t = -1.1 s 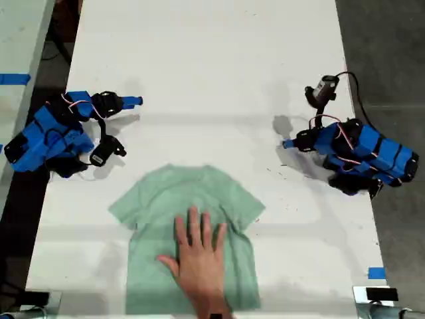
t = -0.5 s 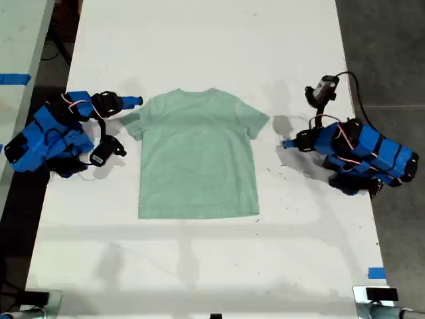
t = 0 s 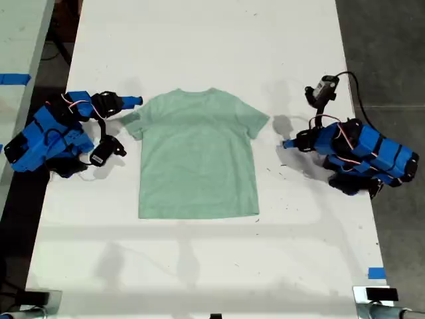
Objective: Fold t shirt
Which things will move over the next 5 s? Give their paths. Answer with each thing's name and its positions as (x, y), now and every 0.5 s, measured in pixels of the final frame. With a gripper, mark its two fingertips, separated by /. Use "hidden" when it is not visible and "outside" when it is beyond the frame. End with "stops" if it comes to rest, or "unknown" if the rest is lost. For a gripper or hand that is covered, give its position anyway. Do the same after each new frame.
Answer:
robot's left gripper: (137, 105)/(141, 104) (137, 105)/(141, 104) (151, 122)/(154, 119) (147, 102)/(148, 101) (148, 106)/(148, 106) (147, 107)/(147, 107) (148, 107)/(148, 107) (148, 108)/(148, 108) (149, 110)/(149, 110) (154, 114)/(160, 113) (136, 107)/(142, 105)
robot's right gripper: (288, 145)/(287, 145) (290, 143)/(288, 143) (283, 128)/(279, 128) (278, 111)/(263, 108) (267, 109)/(265, 109) (235, 103)/(234, 103) (204, 130)/(194, 133) (240, 124)/(237, 125) (283, 151)/(282, 151) (281, 146)/(280, 146) (280, 147)/(280, 147)

